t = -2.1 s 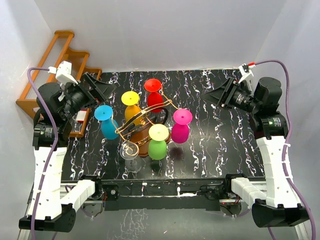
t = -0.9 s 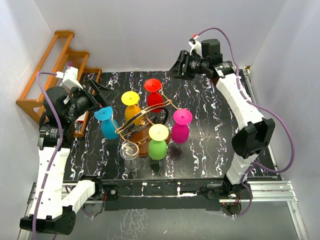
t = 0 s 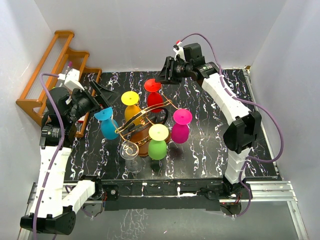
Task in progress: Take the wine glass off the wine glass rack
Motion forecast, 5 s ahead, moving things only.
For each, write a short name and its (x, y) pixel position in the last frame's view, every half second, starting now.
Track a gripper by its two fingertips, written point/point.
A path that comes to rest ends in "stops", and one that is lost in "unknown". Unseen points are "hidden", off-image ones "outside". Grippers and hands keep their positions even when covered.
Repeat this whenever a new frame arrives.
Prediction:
red wine glass: (154, 97) (154, 97) (158, 93) (160, 90) (163, 87) (166, 87) (166, 92) (160, 93) (173, 73) (200, 55) (233, 59)
robot's left gripper: (106, 99)/(119, 93) (106, 100)/(119, 94) (106, 100)/(119, 94) (106, 100)/(119, 94) (106, 100)/(119, 94) (107, 100)/(119, 94) (107, 99)/(118, 94) (108, 98)/(118, 93) (112, 94)/(116, 92) (127, 79)/(129, 74) (156, 96)/(159, 91)
robot's right gripper: (156, 81)/(161, 82) (155, 81)/(160, 82) (152, 83)/(155, 84) (153, 83)/(154, 83) (157, 78)/(157, 79) (160, 79)/(161, 79) (162, 84)/(163, 84) (157, 86)/(157, 86) (149, 71)/(150, 71) (196, 64)/(197, 64) (207, 95)/(208, 94)

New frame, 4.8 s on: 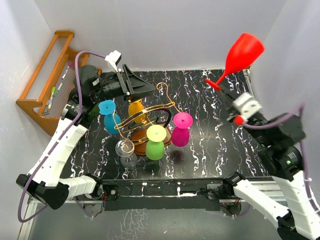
red wine glass: (242, 56) (215, 64) (195, 60) (184, 61) (185, 71) (169, 73) (145, 85) (148, 89) (155, 90) (158, 88) (162, 77)
robot's left gripper: (152, 91)/(155, 86) (160, 98)/(164, 92) (168, 96)/(172, 89) (170, 92)/(174, 84) (171, 88)/(172, 87) (150, 84)/(150, 83) (119, 89)/(119, 89) (121, 92)/(122, 92) (128, 91)/(129, 91) (133, 90)/(134, 90) (126, 89)/(138, 86)
robot's right gripper: (216, 86)/(217, 85) (200, 96)/(201, 95) (187, 91)/(187, 91) (177, 93)/(178, 92) (171, 96)/(172, 93) (189, 100)/(196, 92) (179, 62)/(182, 61) (173, 79)/(179, 75) (173, 80)/(177, 76) (170, 81)/(174, 78) (173, 77)/(174, 76)

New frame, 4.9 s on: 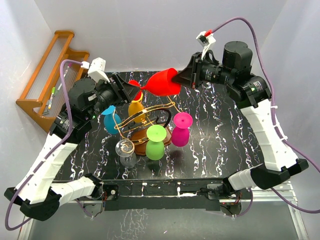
red wine glass: (158, 84) (177, 48) (191, 65) (204, 83) (214, 95) stops
robot's left gripper: (130, 89)/(138, 87) (112, 90)/(125, 87) (113, 92)/(127, 89) (113, 93)/(127, 91) (114, 95)/(127, 93) (114, 99)/(127, 97) (148, 99)/(156, 99) (151, 99)/(159, 100) (148, 99)/(156, 100) stops
robot's right gripper: (172, 78)/(172, 78) (193, 48)/(194, 48) (223, 82)/(223, 82) (225, 91)/(225, 91) (221, 86)/(227, 88) (205, 94)/(210, 96) (199, 111)/(202, 113) (191, 116)/(195, 117) (190, 115)/(194, 117) (188, 116)/(192, 118) (186, 116)/(190, 118)

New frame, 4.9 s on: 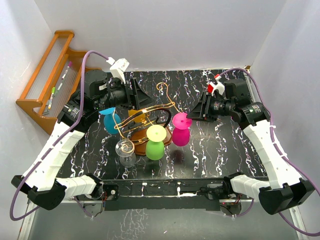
pink wine glass: (182, 130) (186, 127) (188, 125) (189, 126) (189, 127) (187, 127) (184, 126) (187, 118) (197, 90) (201, 64) (188, 62)
robot's left gripper: (146, 99)/(154, 100) (145, 100)/(154, 101) (145, 100)/(154, 101) (145, 100)/(154, 101) (144, 100)/(153, 101) (144, 100)/(153, 101) (144, 100)/(153, 101) (145, 100)/(153, 101) (145, 99)/(154, 99) (152, 100)/(158, 94) (159, 94)/(160, 84)
robot's right gripper: (187, 116)/(191, 118) (183, 115)/(187, 116) (182, 116)/(184, 117) (183, 116)/(184, 117) (186, 116)/(186, 116) (188, 115)/(189, 116) (181, 112)/(182, 112) (183, 125)/(184, 125) (204, 104)/(205, 103) (188, 89)/(189, 88) (179, 93)/(179, 92)

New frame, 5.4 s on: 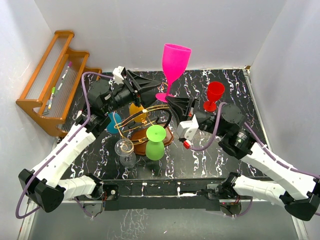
pink wine glass: (174, 67) (167, 76) (163, 84) (149, 94) (138, 102) (141, 100) (143, 96) (159, 80) (215, 54) (229, 73) (232, 91)
robot's left gripper: (162, 93)/(161, 83) (162, 90)/(162, 89) (151, 84)/(152, 84) (113, 81)/(114, 81) (107, 89)/(108, 89) (113, 87)/(114, 87) (112, 87)/(115, 86) (93, 92)/(109, 86) (99, 90)/(112, 86) (106, 86)/(119, 83) (111, 87)/(125, 85)
robot's right gripper: (164, 99)/(165, 98) (159, 102)/(160, 101) (179, 112)/(184, 103) (174, 73)/(181, 70) (167, 89)/(174, 81) (157, 96)/(162, 91) (156, 93)/(157, 92) (169, 75)/(170, 75) (224, 48)/(225, 48) (244, 76)/(245, 76) (241, 95)/(241, 95)

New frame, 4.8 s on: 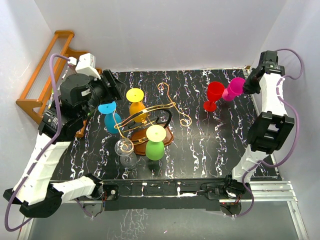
pink wine glass: (234, 89) (229, 95) (229, 97) (231, 98) stops
robot's left gripper: (111, 87)/(125, 85) (110, 88)/(124, 86) (108, 89)/(123, 86) (108, 89)/(123, 87) (109, 91)/(123, 89) (104, 94)/(119, 91) (102, 96)/(117, 93) (103, 98)/(117, 95) stops
robot's right gripper: (244, 92)/(244, 92) (239, 98)/(240, 98) (240, 100)/(240, 101) (236, 100)/(241, 103) (234, 71)/(239, 74) (146, 80)/(150, 81) (139, 90)/(144, 91) (141, 90)/(146, 91) (137, 93)/(142, 93) (137, 93)/(142, 94) (133, 93)/(138, 93)

